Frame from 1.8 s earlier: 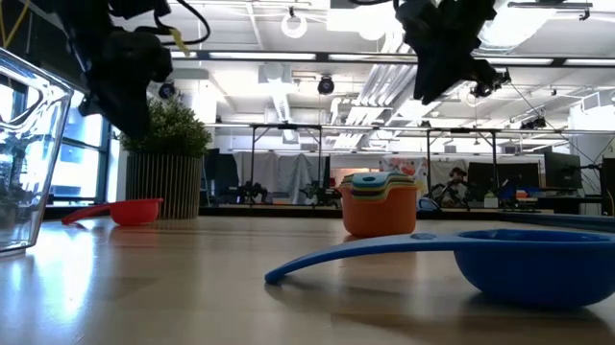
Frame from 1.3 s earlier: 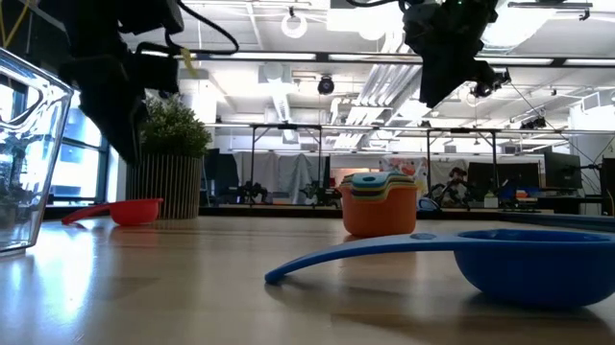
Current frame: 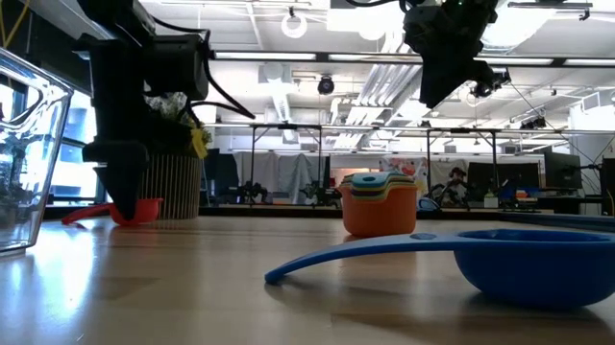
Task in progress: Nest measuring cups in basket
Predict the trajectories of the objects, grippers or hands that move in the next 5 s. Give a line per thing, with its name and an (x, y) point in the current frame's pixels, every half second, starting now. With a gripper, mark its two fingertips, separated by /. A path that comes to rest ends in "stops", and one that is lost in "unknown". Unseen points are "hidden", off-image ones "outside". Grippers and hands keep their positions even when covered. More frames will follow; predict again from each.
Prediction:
red measuring cup: (125, 212) (141, 197) (242, 122) (295, 72) (310, 42) (332, 66) (351, 107) (360, 126) (367, 140) stops
robot's left gripper: (132, 215)/(131, 217) (156, 203)/(156, 203) (271, 110)/(271, 110) (319, 51)/(320, 51) (330, 14)/(330, 14) (357, 46)/(357, 46) (374, 97)/(374, 97) (385, 114)/(385, 114) (389, 134)/(389, 134) (388, 135)/(389, 134) (393, 131)/(395, 129)
robot's right gripper: (423, 104)/(428, 108) (422, 104)/(427, 108) (420, 105)/(426, 108) (422, 107)/(429, 110) (426, 116)/(433, 119) (435, 125)/(442, 126) (443, 128)/(449, 128) stops

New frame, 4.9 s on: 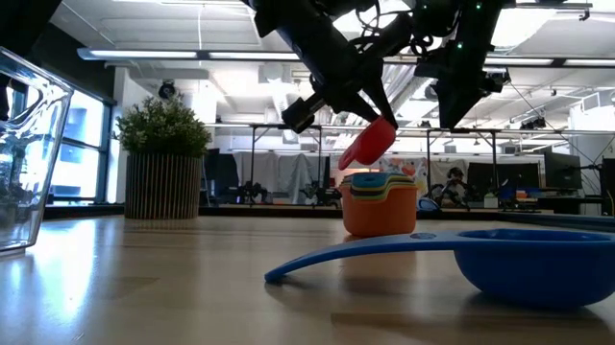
red measuring cup: (371, 143) (370, 144) (376, 149) (365, 177) (365, 177) (365, 177) (365, 177) (365, 177) (366, 177) (370, 177) (376, 177)
robot's left gripper: (391, 132)/(393, 130) (391, 133)/(393, 132) (393, 134)/(397, 130) (398, 130)/(406, 123) (366, 135)/(373, 129) (265, 147)/(272, 146) (278, 174)/(284, 173) (292, 185)/(298, 184) (306, 189)/(312, 187) (325, 191)/(333, 187) (348, 182)/(356, 178)

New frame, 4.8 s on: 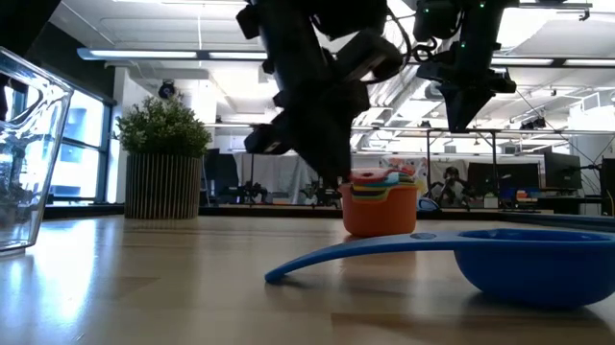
robot's left gripper: (336, 186)/(344, 182) (345, 179)/(353, 174) (318, 101)/(324, 96) (244, 11)/(246, 5) outside outside stops
robot's right gripper: (453, 130)/(459, 130) (451, 129)/(458, 130) (453, 109)/(460, 113) (448, 84)/(459, 91) (422, 141)/(437, 147) (419, 195)/(435, 199) (398, 189)/(414, 195) (394, 157)/(412, 165) (520, 63)/(556, 73) (573, 141)/(613, 151) (487, 200)/(512, 209)

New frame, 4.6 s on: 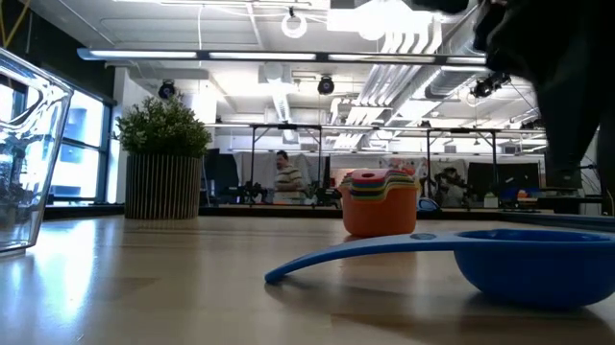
blue measuring cup: (500, 263) (500, 263) (500, 263) (465, 206) (430, 150) (377, 103) (358, 102) (378, 121) (375, 130) (372, 138) (370, 138)
robot's right gripper: (562, 168)/(599, 178) (496, 201)/(520, 210) (518, 213)/(542, 222) (546, 270)/(565, 276) (512, 209)/(513, 210) (402, 109)/(402, 109) (367, 117)/(367, 117) (378, 139)/(378, 140) (365, 152)/(365, 152) stops

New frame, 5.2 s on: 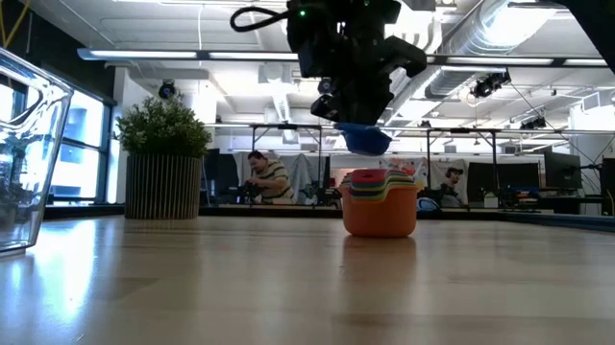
blue measuring cup: (365, 138) (371, 129) (374, 142) (376, 149) (376, 162) (377, 171) stops
robot's right gripper: (358, 151)/(357, 151) (364, 146)/(364, 147) (367, 157)/(366, 157) (370, 168)/(369, 168) (369, 168)/(368, 169) (377, 166)/(368, 170) (388, 154)/(381, 160) (406, 135)/(404, 142) (405, 153)/(412, 155) (414, 162)/(425, 163) (413, 196)/(426, 195)

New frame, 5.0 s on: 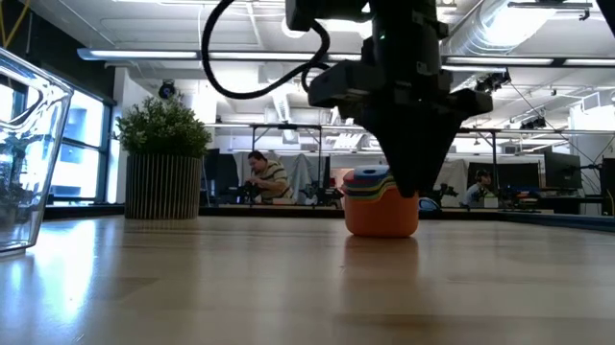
robot's right gripper: (413, 196)/(426, 195) (414, 194)/(428, 193) (455, 165)/(472, 165) (414, 64)/(429, 70) (423, 0)/(434, 7) outside outside outside outside outside outside

